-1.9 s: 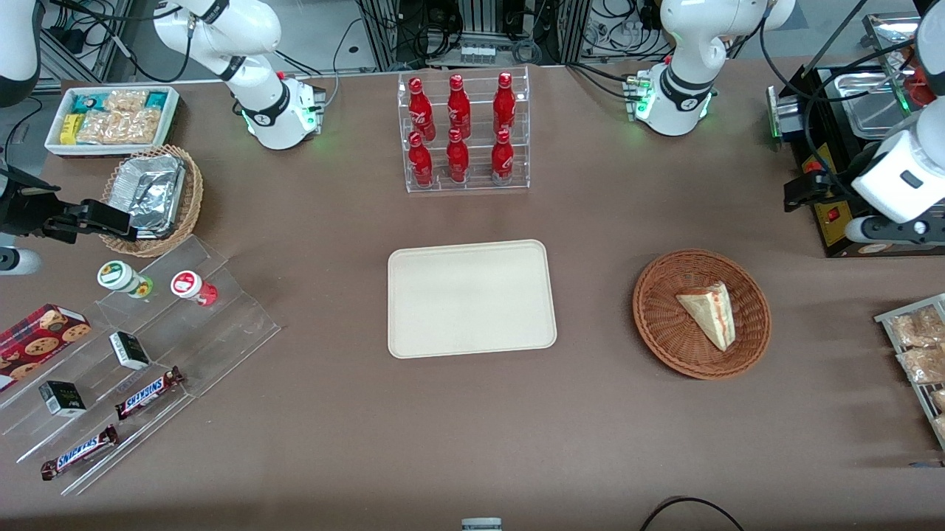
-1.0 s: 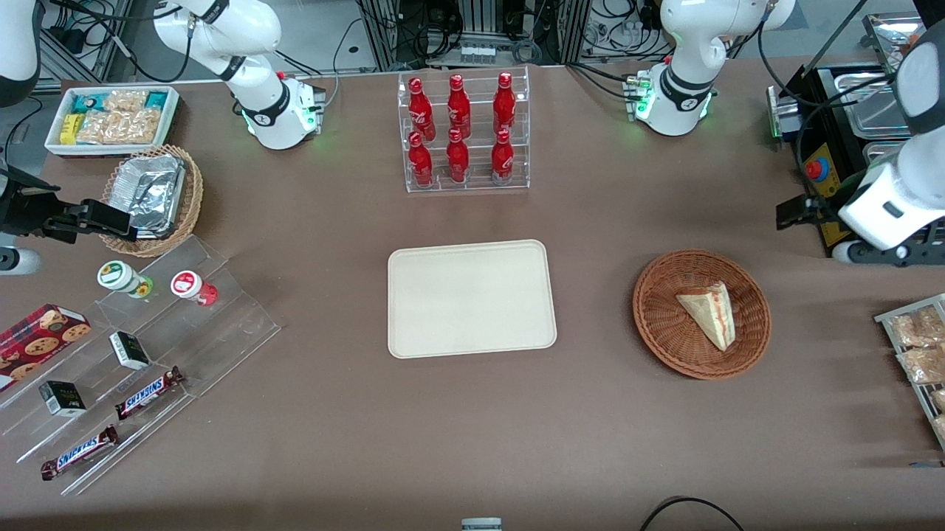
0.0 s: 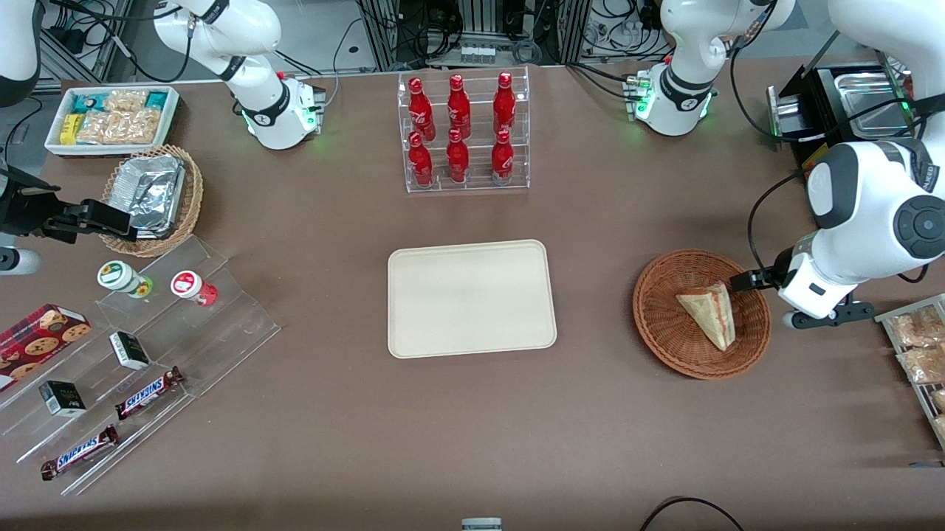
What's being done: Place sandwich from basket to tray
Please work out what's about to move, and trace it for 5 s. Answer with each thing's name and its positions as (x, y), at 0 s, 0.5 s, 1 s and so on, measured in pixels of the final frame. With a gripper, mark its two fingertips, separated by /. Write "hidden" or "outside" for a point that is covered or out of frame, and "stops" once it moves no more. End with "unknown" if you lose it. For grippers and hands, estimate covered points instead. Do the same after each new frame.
wrapped triangular sandwich: (712, 313) (712, 313) (712, 313) (712, 313) (712, 313) (712, 313) (701, 307) (655, 295) (609, 283) (538, 278) (497, 289)
gripper: (736, 288)/(781, 280) (728, 299)/(766, 282) (717, 304)/(750, 284) (706, 305)/(736, 282) (700, 306)/(729, 283) (696, 307)/(718, 290) (707, 294)/(715, 289) (690, 270)/(697, 268) (621, 255)/(629, 255) (533, 249)/(539, 249) (489, 265)/(496, 264)

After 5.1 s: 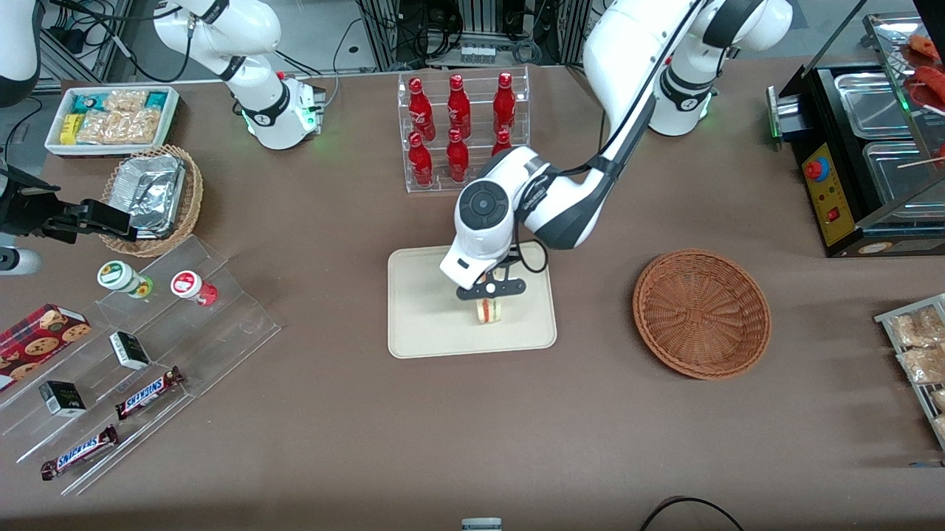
gripper: (483, 270)/(489, 269) (474, 282)/(480, 281) (470, 281)/(477, 280) (469, 280)/(475, 279) (464, 282)/(482, 278) (448, 284)/(488, 276) (449, 271)/(492, 265) (498, 275)/(546, 268) (571, 284)/(621, 283) (659, 266)/(711, 272) (728, 229)/(782, 235)

